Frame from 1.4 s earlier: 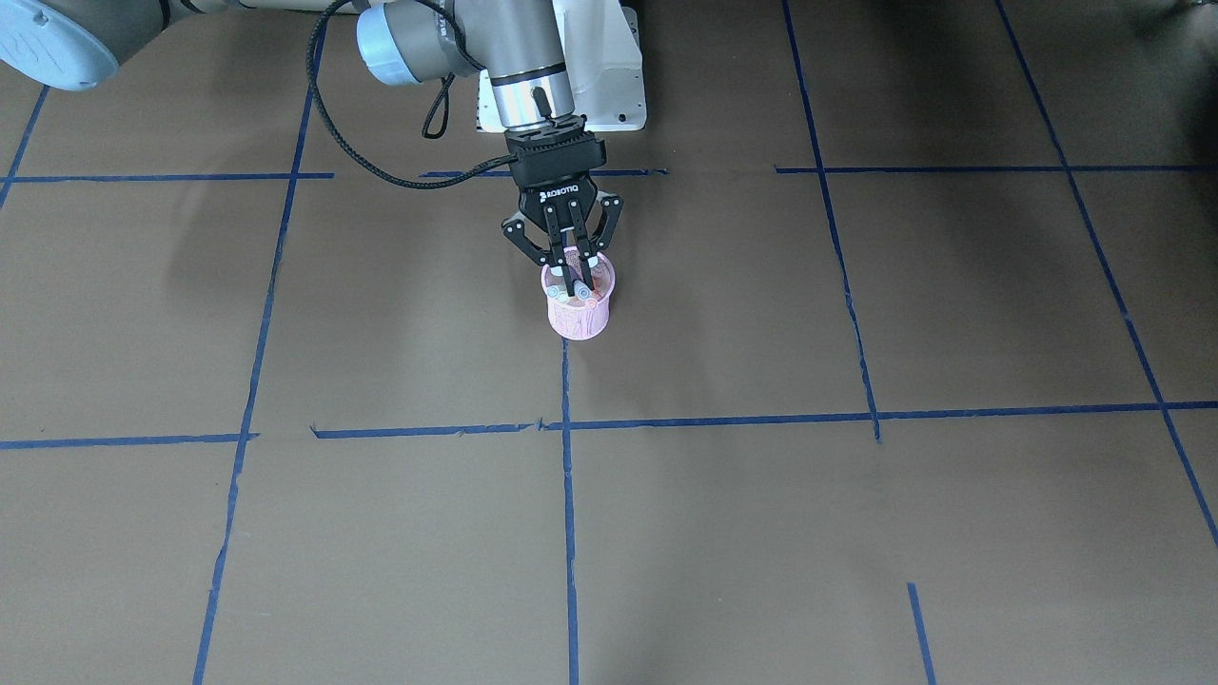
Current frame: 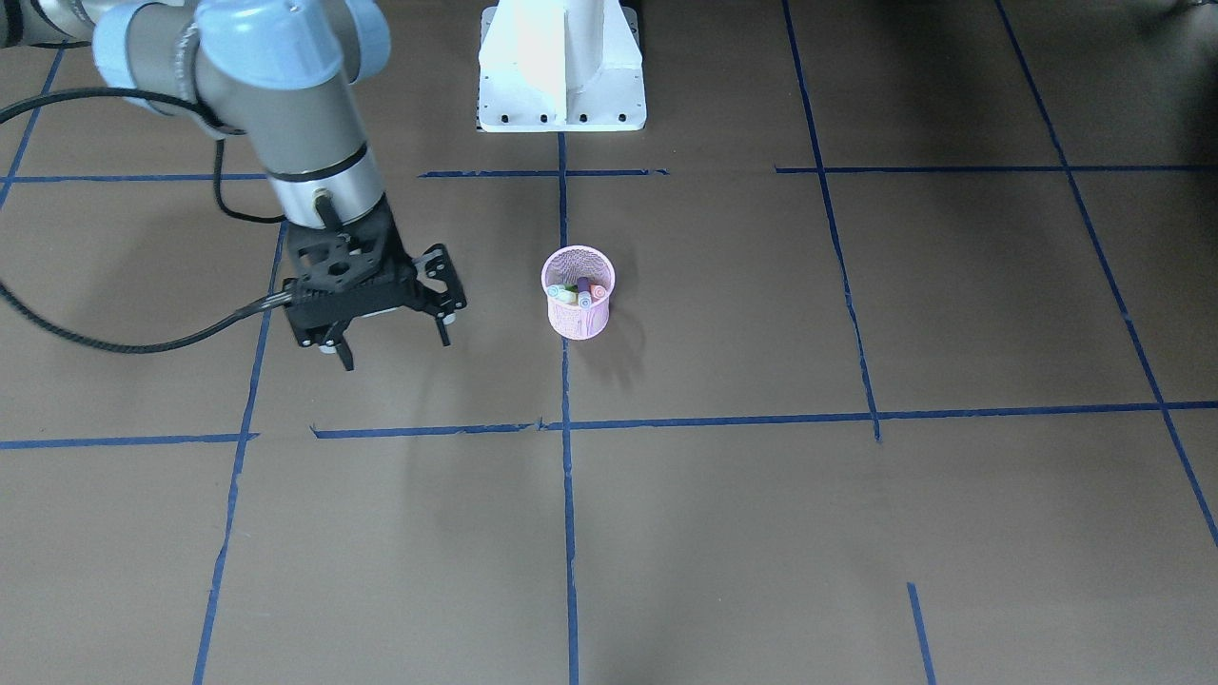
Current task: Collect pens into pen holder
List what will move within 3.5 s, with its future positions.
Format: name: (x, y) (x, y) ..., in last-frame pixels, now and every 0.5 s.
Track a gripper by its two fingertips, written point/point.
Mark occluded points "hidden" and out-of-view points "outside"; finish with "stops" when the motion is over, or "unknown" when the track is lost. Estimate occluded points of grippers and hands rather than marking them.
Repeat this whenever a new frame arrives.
robot's right gripper: (443, 343)/(355, 365) (314, 390)/(222, 412) (106, 426)/(12, 451) outside outside outside outside outside

